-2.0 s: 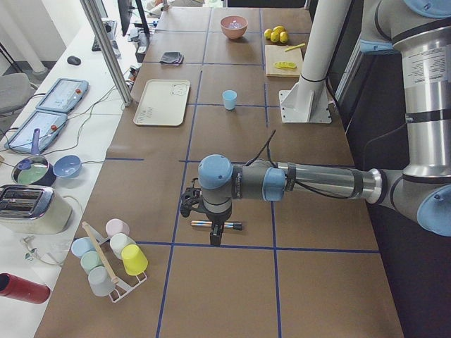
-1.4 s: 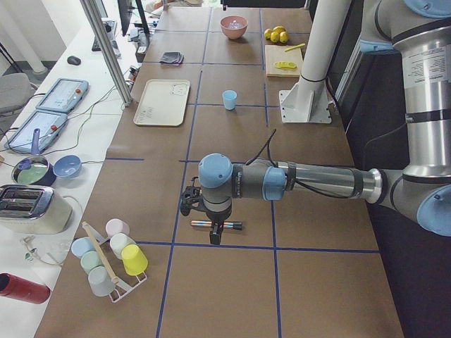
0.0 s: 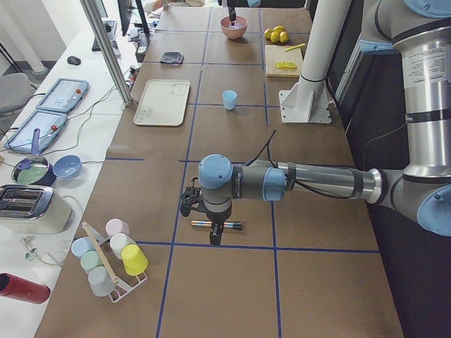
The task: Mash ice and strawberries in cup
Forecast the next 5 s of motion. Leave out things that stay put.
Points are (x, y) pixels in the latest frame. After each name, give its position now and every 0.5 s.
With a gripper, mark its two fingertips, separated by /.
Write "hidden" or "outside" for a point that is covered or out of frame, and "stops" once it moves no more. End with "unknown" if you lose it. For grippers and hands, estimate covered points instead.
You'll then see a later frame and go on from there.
clear ice cube: (233, 24) (233, 24) (230, 22) (224, 18) (218, 16) (218, 38) (224, 64) (228, 82) hidden hidden hidden
robot's right gripper: (233, 28)/(231, 24) (233, 29)/(232, 26) (232, 27)/(231, 26) (226, 18)/(225, 16) (219, 19)/(218, 18) (219, 41)/(219, 39) (227, 71)/(227, 69) (229, 89)/(229, 87) (229, 93)/(230, 91) (229, 95)/(230, 86) (221, 78)/(222, 69)

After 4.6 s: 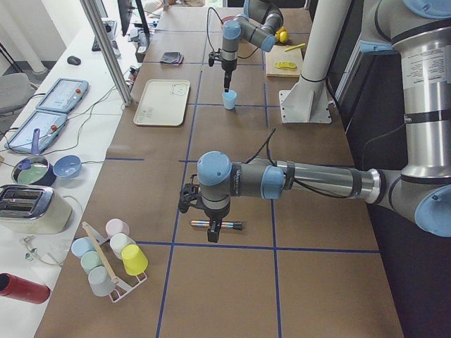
clear ice cube: hidden hidden hidden (237, 25) (237, 25) (237, 25) (237, 25) (237, 25) (237, 25) (228, 28) (218, 32)
robot's right gripper: (228, 94)/(229, 84) (221, 69)/(221, 61) (223, 40)/(220, 32) (230, 24)/(225, 19) (235, 24)/(230, 19) (238, 25)/(233, 20) (241, 30)/(236, 25) (241, 30)/(237, 27) (238, 29)/(237, 27) (228, 22)/(227, 20) (218, 34)/(217, 32)

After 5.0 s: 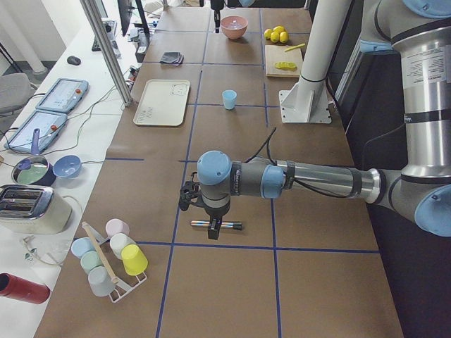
clear ice cube: (217, 32) (223, 57) (229, 81) (232, 94) hidden hidden hidden hidden hidden hidden hidden
robot's right gripper: (218, 36)/(218, 35) (225, 67)/(225, 65) (232, 91)/(232, 88) (233, 97)/(234, 94) (233, 98)/(233, 88) (227, 81)/(227, 73) (226, 50)/(224, 42) (229, 26)/(225, 20) (233, 21)/(228, 15) (235, 26)/(231, 20) (238, 26)/(234, 21)

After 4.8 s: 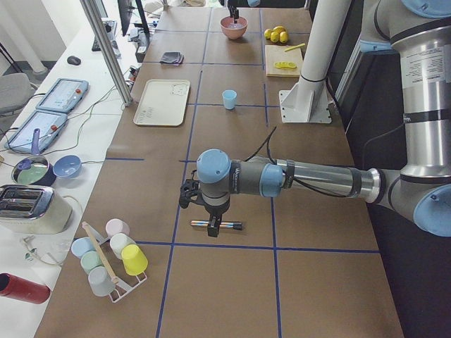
clear ice cube: (236, 23) (236, 23) (236, 22) (233, 20) (223, 17) (217, 21) (220, 47) (224, 72) (227, 89) (228, 94) hidden
robot's right gripper: (236, 26)/(232, 21) (239, 26)/(235, 21) (237, 26)/(236, 24) (235, 22)/(234, 21) (224, 11)/(224, 10) (216, 24)/(215, 23) (218, 45)/(217, 44) (224, 71)/(223, 69) (228, 94)/(228, 91) (230, 96)/(229, 93) (231, 97)/(229, 89)

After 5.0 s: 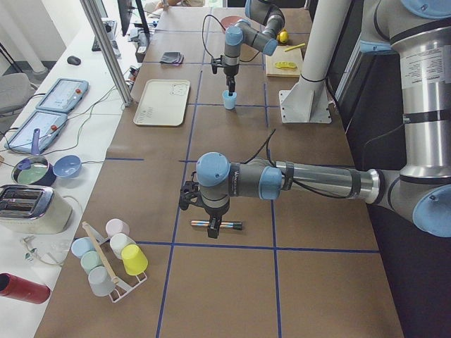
robot's left gripper: (216, 233)/(222, 209) (214, 231)/(221, 207) (203, 224)/(211, 201) (192, 217)/(202, 194) (189, 210)/(200, 189) (199, 188)/(206, 168) (212, 177)/(216, 159) (225, 181)/(228, 165) (228, 188)/(230, 172) (229, 190)/(231, 176) (230, 186)/(231, 179)
robot's right gripper: (231, 97)/(229, 88) (223, 89)/(221, 79) (205, 62)/(204, 54) (205, 28)/(201, 22) (222, 8)/(219, 3) (231, 7)/(229, 1) stops

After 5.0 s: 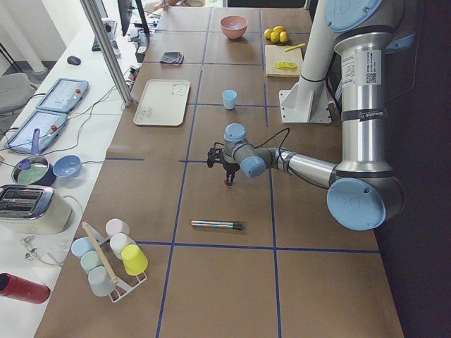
red strawberry: (228, 182) (230, 158) (232, 133) (231, 116) (229, 98) hidden hidden hidden hidden hidden hidden
robot's left gripper: (230, 185)/(231, 179) (232, 168)/(233, 163) (235, 136)/(236, 131) (236, 112)/(236, 108) (232, 96)/(232, 92) (231, 91)/(231, 87) (231, 92)/(230, 84) (227, 105)/(229, 94) (209, 143)/(215, 130) (205, 187)/(213, 169) (205, 219)/(213, 200)

